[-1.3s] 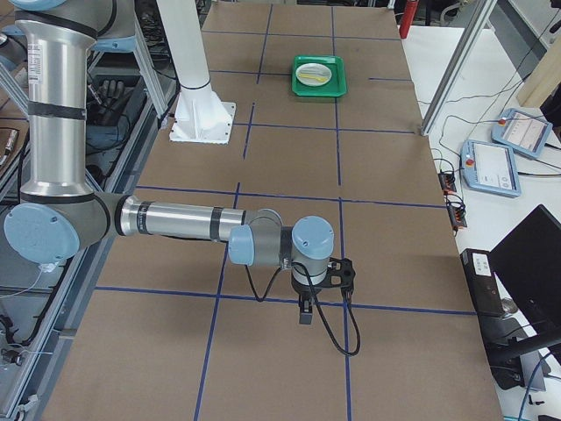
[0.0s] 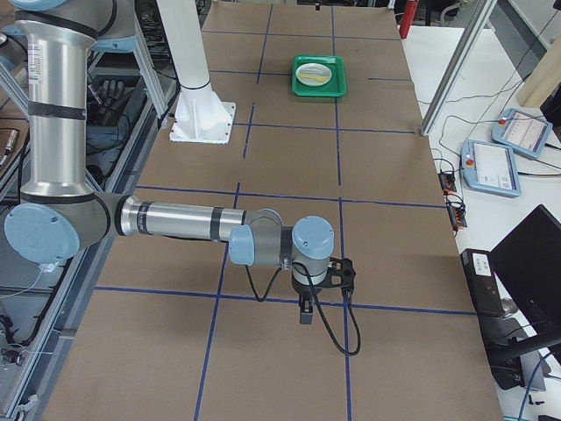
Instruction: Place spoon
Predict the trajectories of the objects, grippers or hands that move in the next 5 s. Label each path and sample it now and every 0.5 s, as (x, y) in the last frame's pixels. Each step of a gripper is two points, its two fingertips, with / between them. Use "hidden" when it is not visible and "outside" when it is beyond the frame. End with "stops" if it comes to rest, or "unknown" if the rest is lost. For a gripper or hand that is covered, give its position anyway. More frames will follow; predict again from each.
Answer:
robot's left gripper: (322, 10)/(316, 16) (327, 36)/(321, 43) (321, 62)/(316, 70) (319, 71)/(314, 79) (316, 77)/(313, 81) (315, 77)/(312, 82) stops

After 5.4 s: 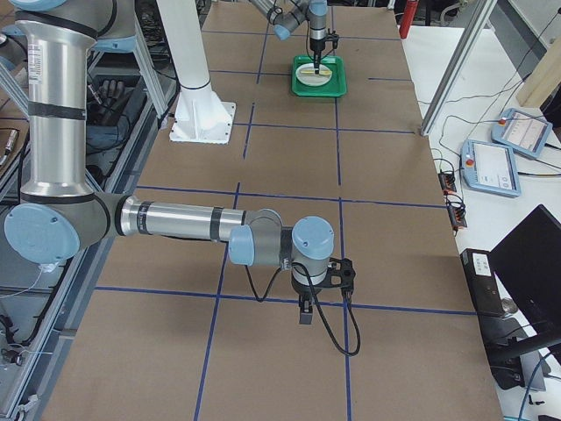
yellow plastic spoon: (316, 74) (317, 80) (317, 86) stops
robot's left gripper: (315, 76)/(315, 77) (318, 83)/(318, 85) (316, 91)/(316, 92) (314, 91)/(314, 94) (318, 81)/(318, 86) (323, 51)/(323, 60) (328, 15)/(324, 25) outside outside stops

